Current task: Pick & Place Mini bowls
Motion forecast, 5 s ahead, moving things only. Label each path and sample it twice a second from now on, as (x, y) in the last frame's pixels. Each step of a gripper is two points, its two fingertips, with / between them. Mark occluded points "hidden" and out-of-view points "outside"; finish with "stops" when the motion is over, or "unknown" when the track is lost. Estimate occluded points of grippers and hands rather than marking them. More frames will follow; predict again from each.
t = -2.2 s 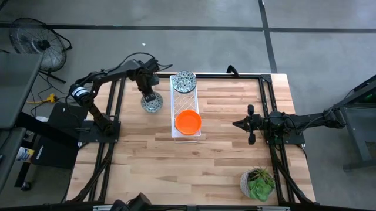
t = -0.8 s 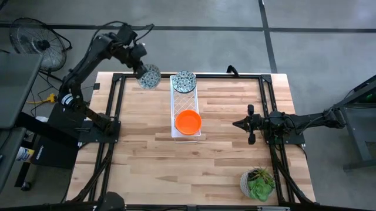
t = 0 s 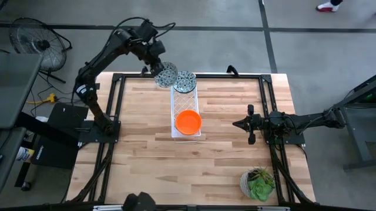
blue patterned mini bowl: (166, 74) (176, 72) (180, 74) (182, 77) (182, 77) (183, 79) stops
robot's left gripper: (163, 67)/(163, 67) (174, 64)/(174, 64) (180, 67)/(180, 67) (181, 70)/(181, 70) (180, 69)/(180, 69) (181, 70)/(181, 71) (181, 70)/(181, 71) (181, 70)/(181, 72) (180, 72)/(180, 72) (180, 71)/(181, 72) (177, 59)/(178, 61)

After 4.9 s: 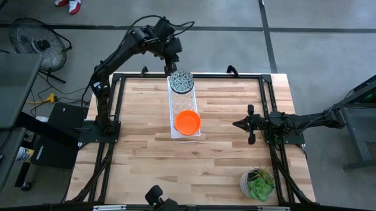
robot's left gripper: (179, 58)/(179, 61) (177, 64)/(177, 65) (188, 69)/(188, 69) (200, 73)/(200, 73) (193, 79)/(193, 79) (178, 74)/(178, 74) (175, 77)/(175, 77) (175, 73)/(175, 73) (159, 89)/(159, 89) (148, 109)/(148, 109) (147, 116)/(147, 116)

